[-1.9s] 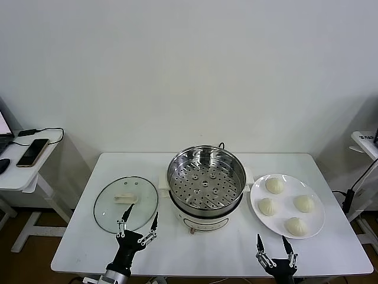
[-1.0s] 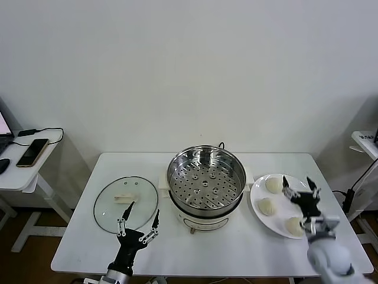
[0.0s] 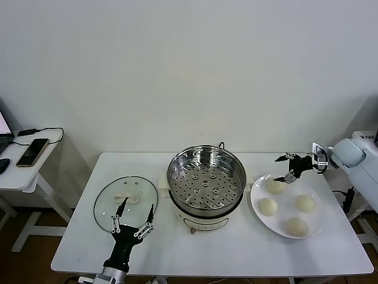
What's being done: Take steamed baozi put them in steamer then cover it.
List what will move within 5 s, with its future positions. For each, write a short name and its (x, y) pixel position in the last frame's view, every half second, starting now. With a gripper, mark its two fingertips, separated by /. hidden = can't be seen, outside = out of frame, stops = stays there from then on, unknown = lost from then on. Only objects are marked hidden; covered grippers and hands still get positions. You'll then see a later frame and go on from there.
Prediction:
white baozi: (275, 185) (275, 185) (274, 185) (274, 179) (274, 168) (254, 158) (221, 150) (211, 159) (204, 167) stops
robot's right gripper: (284, 156)/(283, 175) (285, 162)/(288, 181) (280, 166)/(284, 185) (277, 171)/(280, 185) (277, 157)/(282, 170) (247, 122)/(259, 135) (212, 139)/(228, 146) (202, 152)/(218, 157) (195, 151)/(215, 157) (221, 132)/(239, 147) (266, 154)/(275, 174)

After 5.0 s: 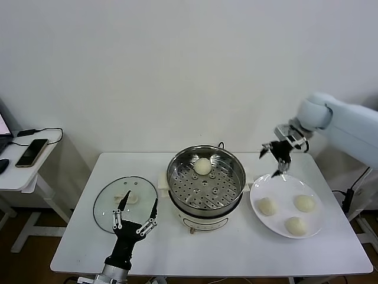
white baozi: (268, 206) (268, 206) (267, 206) (268, 205) (271, 182) (242, 160) (207, 174) (190, 183) (186, 186) stops
robot's right gripper: (266, 154)/(275, 174) (271, 181)/(277, 201) (268, 186)/(273, 205) (270, 187)/(273, 203) (270, 161)/(275, 177) (236, 142)/(244, 159) (200, 155)/(207, 171) (186, 165)/(192, 181) (184, 162)/(192, 182) (224, 150)/(234, 170) (281, 173)/(293, 194)

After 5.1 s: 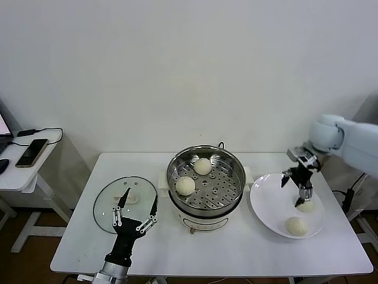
white baozi: (297, 227) (297, 227) (297, 227) (296, 224) (287, 211) (255, 194) (223, 176) (213, 197) (210, 201) stops
robot's right gripper: (285, 180)/(297, 201) (289, 200)/(299, 222) (294, 207)/(304, 229) (295, 209)/(302, 226) (287, 188)/(295, 204) (251, 146)/(265, 160) (214, 163)/(232, 170) (202, 185)/(221, 186) (199, 191)/(222, 191) (212, 161)/(235, 170) (272, 142)/(284, 162)

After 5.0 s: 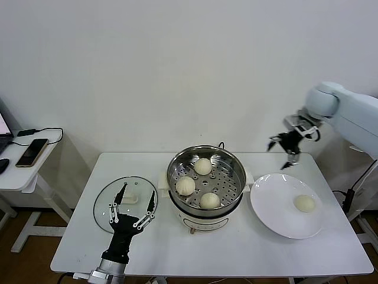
white baozi: (305, 204) (305, 204) (305, 204) (305, 203) (302, 188) (261, 154) (228, 164) (227, 176) (228, 181) stops
robot's left gripper: (131, 182)/(159, 189) (130, 183)/(158, 190) (129, 184)/(157, 191) (128, 183)/(155, 190) (130, 182)/(157, 189) (129, 180)/(157, 186) (127, 178)/(155, 185) (127, 179)/(154, 185) (125, 179)/(153, 185) (127, 177)/(155, 183) (127, 173)/(155, 180)
robot's right gripper: (272, 142)/(284, 162) (303, 166)/(310, 185) (306, 182)/(311, 201) (305, 188)/(309, 205) (302, 175)/(306, 189) (260, 140)/(265, 154) (226, 148)/(231, 163) (222, 160)/(228, 174) (222, 160)/(230, 178) (213, 143)/(218, 165) (248, 84)/(230, 104)

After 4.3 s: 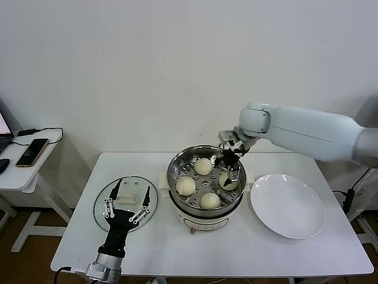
glass lid with white handle: (126, 205) (126, 205) (126, 205) (126, 205) (126, 205) (126, 205) (126, 205) (127, 204) (132, 182) (145, 166) (190, 171)
robot's left gripper: (126, 178)/(154, 185) (128, 174)/(156, 182) (123, 173)/(149, 181) (122, 184)/(137, 196) (128, 184)/(137, 195) (131, 176)/(137, 187) (131, 174)/(136, 183) (133, 179)/(134, 181) (124, 167)/(125, 169) (136, 139)/(138, 141) (190, 143)/(191, 146)
robot's right gripper: (217, 156)/(225, 176) (223, 105)/(215, 128) (293, 90)/(267, 100) (329, 139)/(301, 139) (330, 164)/(302, 163) (330, 174)/(302, 172) (328, 178)/(301, 176) (327, 178)/(299, 176) (325, 176)/(298, 174) (327, 177)/(299, 175) (324, 179)/(297, 177)

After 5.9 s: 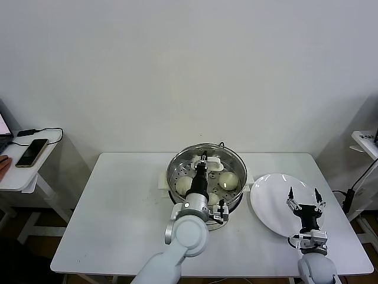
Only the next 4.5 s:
robot's left gripper: (214, 146)/(214, 149) (214, 147)/(215, 150) (216, 147)/(216, 149) (215, 149)/(215, 151) (215, 149)/(215, 152) (215, 145)/(215, 155) (212, 147)/(214, 162) (192, 150)/(201, 169) (152, 137)/(175, 150) (135, 153)/(158, 159)
robot's right gripper: (323, 183)/(296, 180) (322, 183)/(296, 180) (324, 182)/(297, 180) (324, 182)/(297, 179) (324, 182)/(297, 179) (323, 182)/(297, 179) (321, 179)/(295, 176) (320, 176)/(295, 174) (306, 179)/(283, 176) (302, 184)/(279, 181)

